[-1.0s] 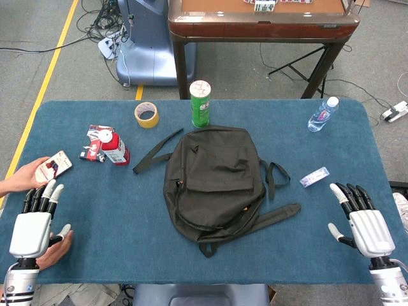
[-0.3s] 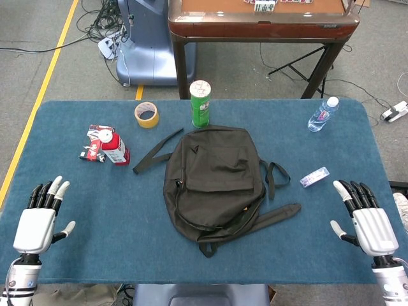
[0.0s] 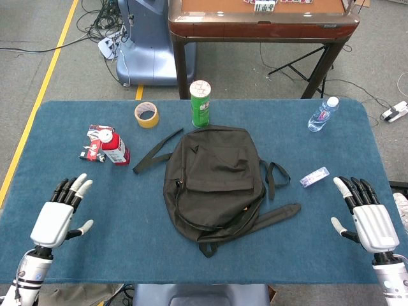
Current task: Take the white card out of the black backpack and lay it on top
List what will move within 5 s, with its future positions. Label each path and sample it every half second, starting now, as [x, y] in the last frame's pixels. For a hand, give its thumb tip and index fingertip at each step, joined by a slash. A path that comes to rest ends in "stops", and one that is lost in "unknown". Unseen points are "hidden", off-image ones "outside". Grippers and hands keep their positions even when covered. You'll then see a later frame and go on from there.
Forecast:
left robot hand: [91, 221]/[91, 181] [145, 227]/[161, 193] [173, 230]/[191, 203] [185, 225]/[202, 202] [192, 212]/[205, 195] [197, 193]/[202, 178] [196, 177]/[197, 158] [195, 175]/[194, 156] stops
right robot hand: [332, 219]/[335, 178] [333, 218]/[336, 178] [337, 219]/[339, 178] [339, 218]/[343, 178] [333, 221]/[334, 181] [307, 228]/[299, 191] [260, 237]/[242, 211] [235, 224]/[222, 204] [229, 220]/[218, 197] [231, 218]/[220, 193] [227, 217]/[216, 192]

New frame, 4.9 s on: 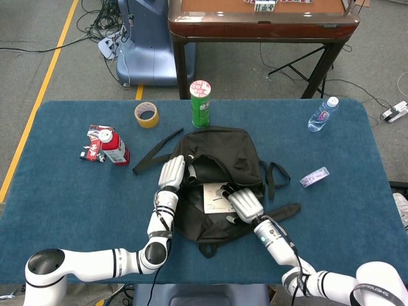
white card booklet with yellow stripe: [224, 189] [223, 188] [222, 185] [220, 181] [220, 176] [219, 175] [228, 186] [245, 195] [258, 187] [244, 187] [227, 182]
left robot hand: [194, 177]/[193, 157] [193, 176]/[191, 157] [191, 175]/[189, 156] [191, 175]/[189, 156] [190, 172]/[187, 154] [187, 171]/[184, 152] [183, 174]/[182, 155] [181, 184]/[183, 161] [180, 195]/[184, 159] [152, 189]/[150, 151] [128, 184]/[124, 146]
right robot hand: [228, 217]/[217, 193] [225, 214]/[214, 189] [222, 209]/[212, 184] [220, 200]/[213, 182] [219, 189]/[215, 179] [219, 186]/[216, 177] [229, 186]/[225, 177] [253, 183]/[247, 170] [270, 174]/[264, 159] [257, 172]/[250, 157] [240, 162]/[236, 128]

